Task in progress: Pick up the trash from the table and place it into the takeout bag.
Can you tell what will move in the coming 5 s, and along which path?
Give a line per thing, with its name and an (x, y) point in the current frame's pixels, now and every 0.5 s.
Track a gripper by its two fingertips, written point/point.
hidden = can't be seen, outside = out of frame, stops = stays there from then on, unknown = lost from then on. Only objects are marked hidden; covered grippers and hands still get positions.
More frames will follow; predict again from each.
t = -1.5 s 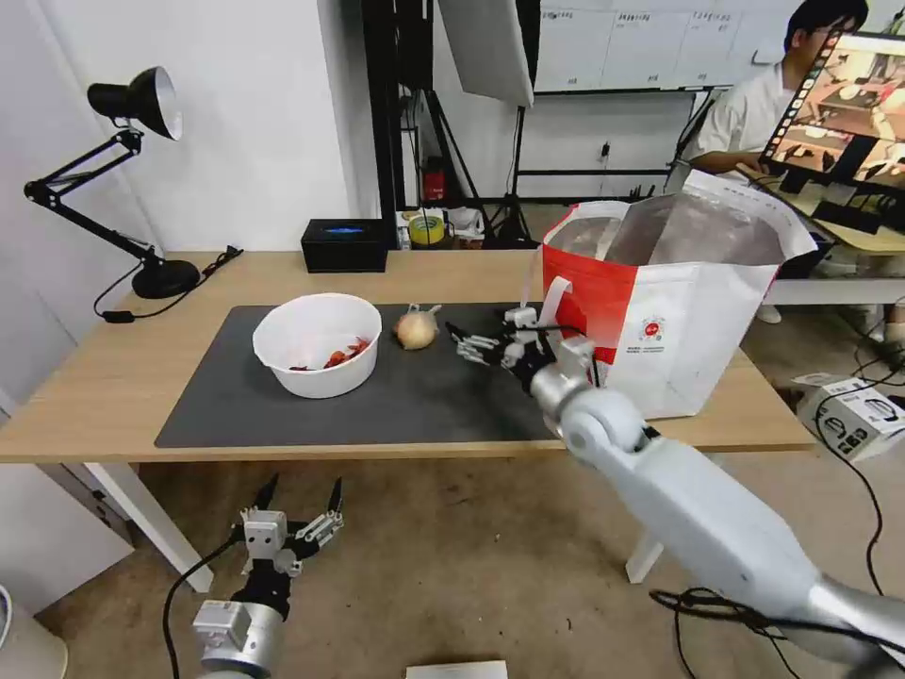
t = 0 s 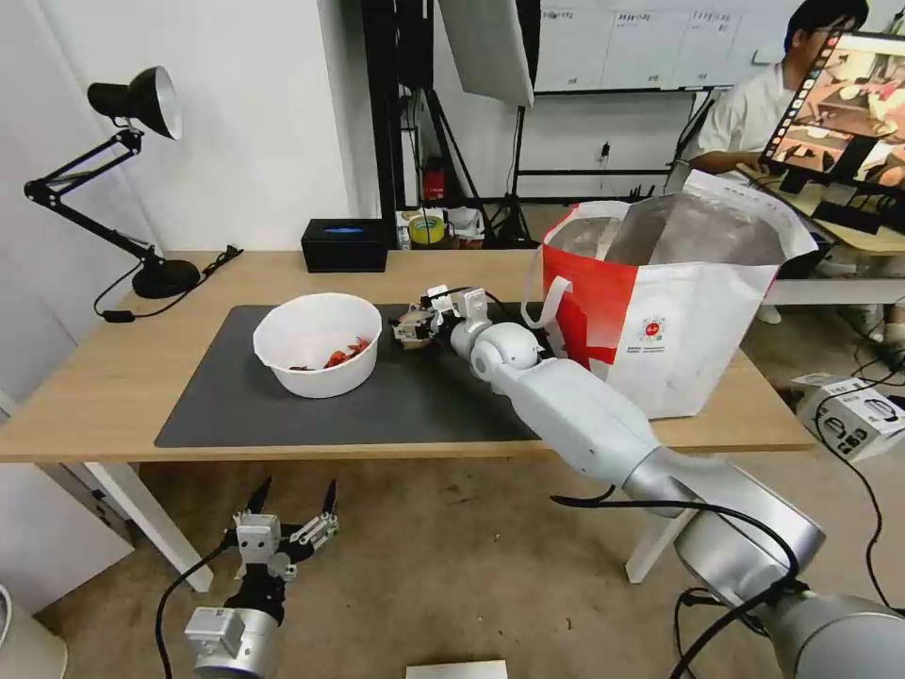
crumpled tan plastic wrapper: (416, 328) (412, 327) (414, 319) (417, 310) (421, 300) (472, 233) (572, 160) (647, 171) (641, 224) hidden hidden
robot's left gripper: (268, 482)/(335, 483) (266, 481)/(333, 482) (266, 480)/(333, 481) (267, 480)/(334, 481) (266, 480)/(333, 481) (262, 479)/(331, 479) (274, 477)/(343, 478) (297, 475)/(364, 479) (288, 475)/(357, 479) (283, 473)/(353, 476) (281, 472)/(351, 475)
robot's right gripper: (433, 308)/(391, 322) (429, 315)/(387, 329) (430, 319)/(391, 333) (420, 326)/(404, 332) (418, 307)/(414, 308) (448, 230)/(444, 231) (570, 157)/(565, 157) (662, 165)/(657, 165) (666, 198)/(643, 199) (681, 203)/(621, 206) (662, 215)/(596, 222)

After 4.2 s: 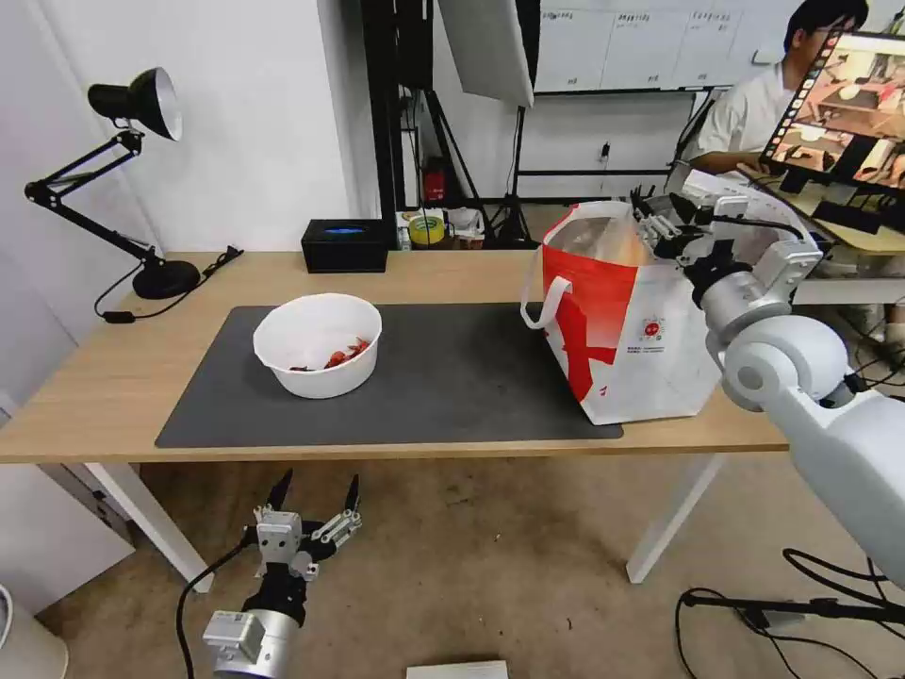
robot's left gripper: (289, 475)/(357, 478) (282, 471)/(351, 474) (280, 471)/(350, 474) (273, 469)/(345, 472) (274, 472)/(346, 475) (275, 473)/(346, 476) (272, 475)/(344, 478) (242, 448)/(315, 445) (184, 381)/(257, 368) (211, 331)/(273, 316) (198, 341)/(254, 321)
robot's right gripper: (673, 198)/(635, 199) (681, 206)/(617, 209) (641, 240)/(575, 250) (630, 314)/(561, 327) (619, 389)/(553, 400) (596, 452)/(533, 462) (588, 462)/(526, 472) (588, 455)/(526, 466) (586, 452)/(524, 465) (592, 447)/(531, 458) (563, 438)/(505, 452)

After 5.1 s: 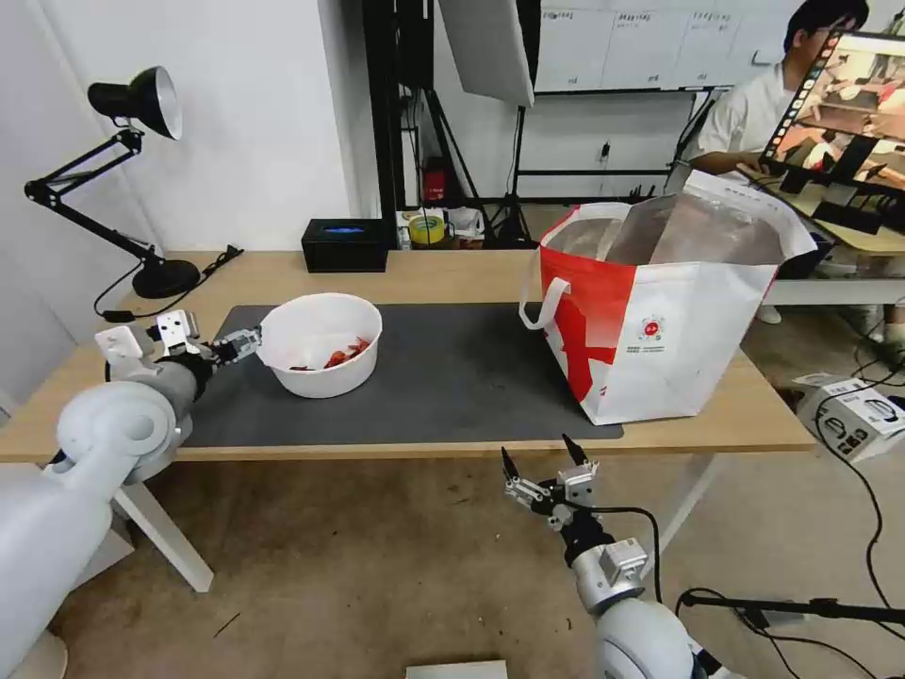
white plastic bowl with crayfish shells: (318, 345) (318, 345) (317, 344) (317, 344) (316, 340) (333, 311) (380, 259) (428, 206) (503, 157) (567, 148) (611, 165)
robot's left gripper: (203, 343)/(259, 325) (219, 350)/(274, 335) (226, 354)/(282, 340) (233, 360)/(284, 347) (258, 354)/(281, 348) (271, 351)/(271, 351) (279, 320)/(279, 320) (354, 228)/(354, 228) (424, 143)/(424, 143) (503, 138)/(503, 138) (549, 154)/(549, 154)
robot's right gripper: (563, 438)/(504, 452) (563, 444)/(504, 457) (564, 450)/(505, 463) (565, 453)/(507, 467) (567, 451)/(509, 465) (567, 454)/(509, 468) (563, 455)/(505, 469) (564, 459)/(505, 472) (568, 461)/(510, 473) (569, 467)/(510, 479) (575, 466)/(516, 477)

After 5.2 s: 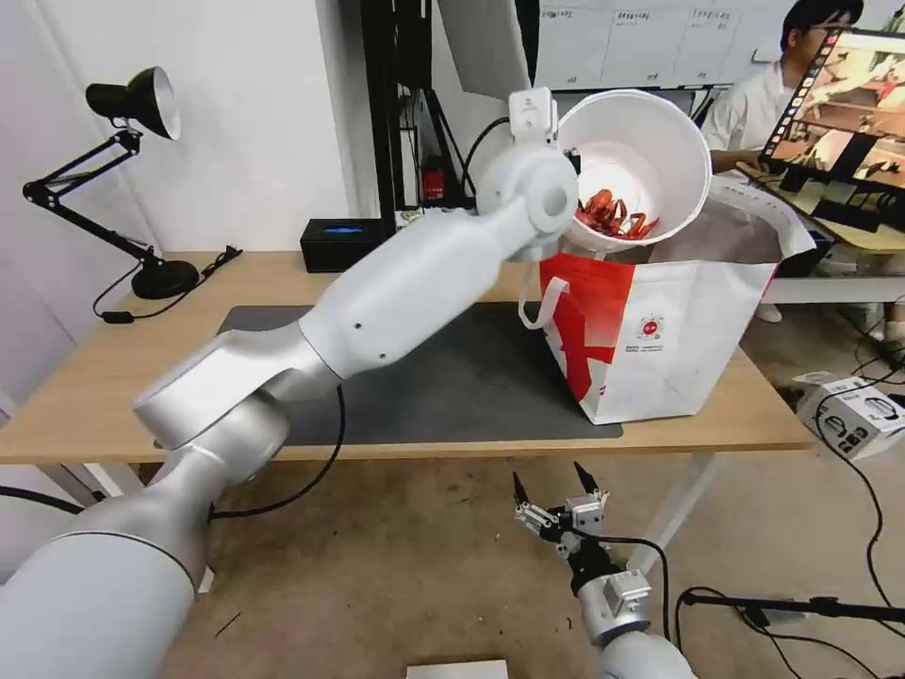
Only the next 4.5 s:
white plastic bowl with crayfish shells: (629, 171) (634, 207) (643, 257) hidden hidden hidden hidden hidden hidden hidden
robot's left gripper: (553, 157)/(553, 157) (561, 182)/(561, 182) (579, 212)/(579, 212) (566, 232)/(612, 238) (485, 201)/(552, 201) (352, 253)/(411, 252) (286, 320)/(347, 322) (235, 391)/(299, 387) (214, 448)/(280, 437) (215, 471)/(281, 459)

